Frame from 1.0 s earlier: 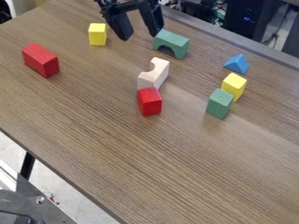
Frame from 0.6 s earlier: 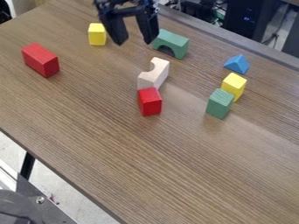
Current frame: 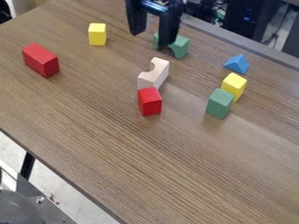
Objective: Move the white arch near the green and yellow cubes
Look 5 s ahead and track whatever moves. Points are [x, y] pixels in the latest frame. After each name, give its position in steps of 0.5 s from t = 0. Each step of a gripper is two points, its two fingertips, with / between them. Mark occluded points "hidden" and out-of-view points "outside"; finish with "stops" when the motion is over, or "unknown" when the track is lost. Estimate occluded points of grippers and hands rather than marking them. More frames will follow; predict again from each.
white wooden arch block: [154, 75] [154, 75] [154, 75] [155, 76] [155, 76] [175, 71] [184, 70] [185, 73] [192, 79] [194, 81] [193, 82]
black robot gripper: [135, 34]/[163, 48] [139, 47]/[163, 63] [140, 57]/[161, 72] [140, 68]/[160, 81] [141, 78]/[158, 90] [161, 71]/[179, 81] [169, 75]/[185, 79] [171, 81]/[187, 82] [178, 88]/[193, 87] [172, 88]/[188, 86] [158, 84]/[177, 81]

